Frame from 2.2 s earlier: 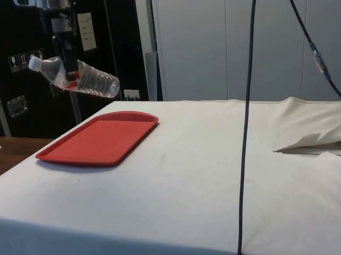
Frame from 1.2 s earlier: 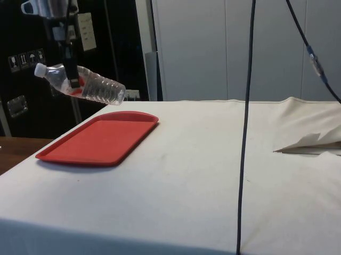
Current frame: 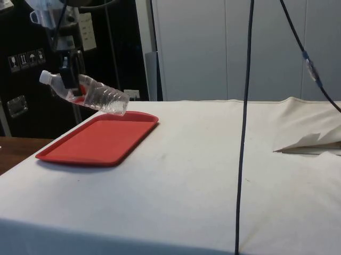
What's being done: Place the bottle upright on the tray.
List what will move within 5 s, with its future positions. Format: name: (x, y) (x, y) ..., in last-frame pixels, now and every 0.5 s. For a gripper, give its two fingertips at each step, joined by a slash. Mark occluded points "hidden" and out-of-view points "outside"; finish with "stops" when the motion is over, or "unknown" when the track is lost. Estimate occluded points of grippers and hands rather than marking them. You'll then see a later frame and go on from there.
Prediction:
clear plastic bottle: (86, 93) (87, 97) (89, 99) (87, 97) (80, 96) (75, 96) (77, 96) (79, 97) (78, 97) (77, 96) (77, 94)
black robot gripper: (78, 95)/(84, 89) (78, 97)/(84, 92) (79, 100)/(85, 94) (77, 97)/(83, 91) (69, 97)/(77, 90) (64, 96)/(72, 89) (66, 96)/(75, 88) (67, 96)/(77, 88) (66, 96)/(77, 87) (66, 95)/(77, 86) (66, 92)/(77, 84)

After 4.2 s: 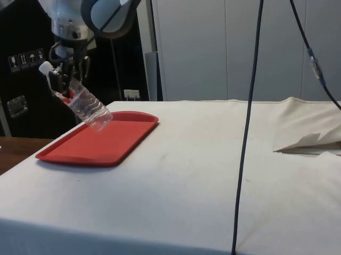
clear plastic bottle: (77, 97) (77, 95) (77, 93) (77, 91) (76, 89) (81, 89) (83, 89) (85, 89) (89, 88) (93, 89) (96, 86)
black robot gripper: (66, 96)/(77, 87) (66, 94)/(77, 85) (66, 91)/(77, 83) (66, 89)/(77, 81) (66, 86)/(78, 79) (70, 87)/(82, 79) (72, 87)/(85, 79) (74, 86)/(88, 78) (78, 86)/(92, 78) (82, 87)/(96, 79) (85, 84)/(99, 77)

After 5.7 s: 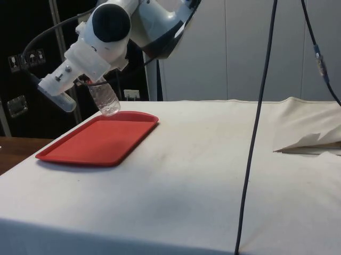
clear plastic bottle: (97, 83) (94, 85) (91, 86) (91, 88) (91, 91) (92, 92) (94, 97) (96, 106) (99, 116) (99, 118) (100, 118)
black robot gripper: (86, 81)/(102, 75) (83, 81)/(100, 76) (81, 81)/(98, 77) (81, 83)/(98, 79) (81, 86)/(99, 83) (82, 87)/(99, 83) (84, 92)/(101, 89) (86, 101)/(104, 97) (89, 111)/(106, 108) (89, 114)/(107, 111) (86, 115)/(111, 111)

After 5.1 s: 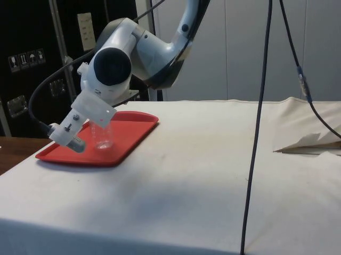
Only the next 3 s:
black robot gripper: (85, 115)/(112, 110) (82, 115)/(115, 110) (79, 114)/(115, 109) (79, 113)/(115, 108) (82, 111)/(118, 106) (93, 98)/(131, 96) (107, 84)/(145, 80)

